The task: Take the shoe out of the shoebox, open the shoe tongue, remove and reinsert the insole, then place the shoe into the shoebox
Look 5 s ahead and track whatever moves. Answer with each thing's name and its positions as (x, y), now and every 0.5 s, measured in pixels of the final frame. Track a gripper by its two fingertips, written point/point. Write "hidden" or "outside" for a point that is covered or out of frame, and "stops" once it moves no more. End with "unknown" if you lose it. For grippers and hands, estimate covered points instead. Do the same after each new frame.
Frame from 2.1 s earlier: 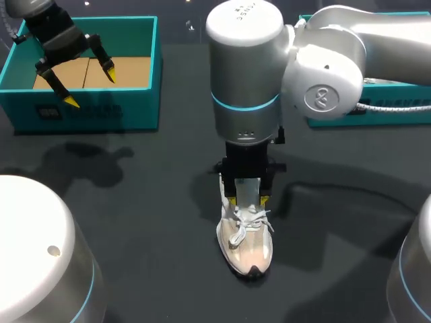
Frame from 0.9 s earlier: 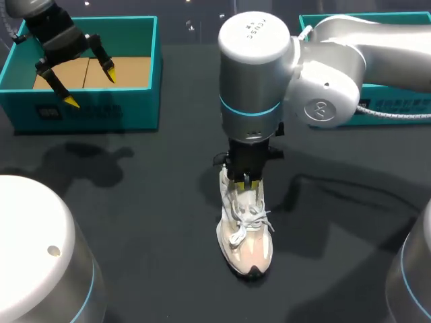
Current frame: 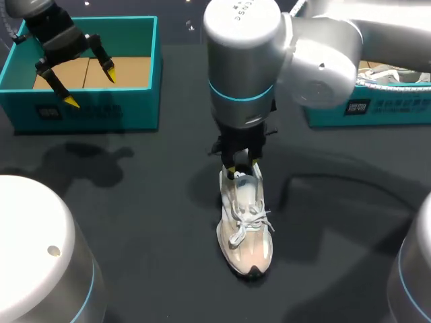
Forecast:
beige and white sneaker: (244, 213) (244, 213) (244, 213) (244, 213) (244, 213) (244, 213) (245, 213) (246, 209) (253, 195) (281, 156) (305, 133)
robot's right gripper: (233, 171)/(247, 166) (227, 162)/(253, 136) (233, 162)/(241, 128) (235, 157)/(234, 126) (239, 165)/(235, 134) (241, 170)/(237, 141) (239, 172)/(236, 149) (235, 164)/(235, 158) (240, 152)/(240, 147) (268, 102)/(267, 96) (280, 89)/(279, 83)

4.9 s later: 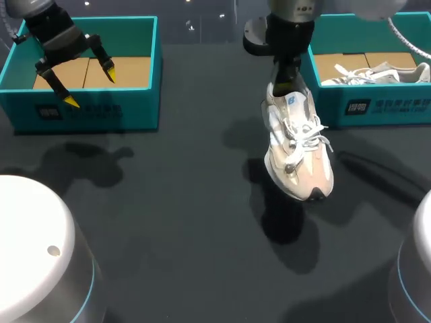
beige and white sneaker: (297, 138) (335, 115) (394, 72) (401, 55) (422, 32) (425, 21) (416, 18) (400, 18) (389, 19) (384, 20) (378, 25)
robot's right gripper: (280, 88)/(279, 83) (313, 70)/(312, 65) (369, 30)/(368, 24) (375, 19)/(374, 14) outside outside outside outside outside outside outside

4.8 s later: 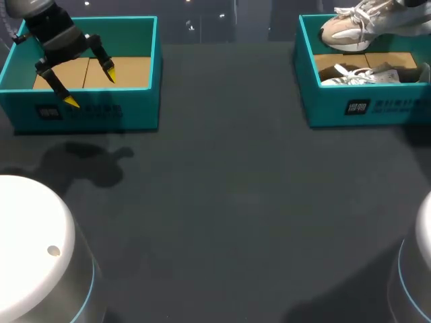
beige and white sneaker: (379, 22) (375, 29) (371, 34) (368, 40) (365, 46) (364, 52) stops
robot's left gripper: (111, 84)/(79, 106) (111, 84)/(79, 106) (111, 84)/(79, 106) (111, 84)/(79, 106) (111, 84)/(79, 106) (111, 84)/(79, 106) (111, 84)/(79, 106) (111, 84)/(79, 106) (111, 84)/(79, 106) (111, 84)/(79, 106) (98, 57)/(77, 83)
robot's right gripper: outside (430, 17)/outside (422, 24)/(428, 22) (413, 29)/(419, 27) (408, 38)/(413, 37) (404, 48)/(410, 46) (403, 54)/(408, 53) (394, 57)/(413, 53) (390, 42)/(421, 37) (388, 26)/(421, 22) (380, 29)/(414, 26)

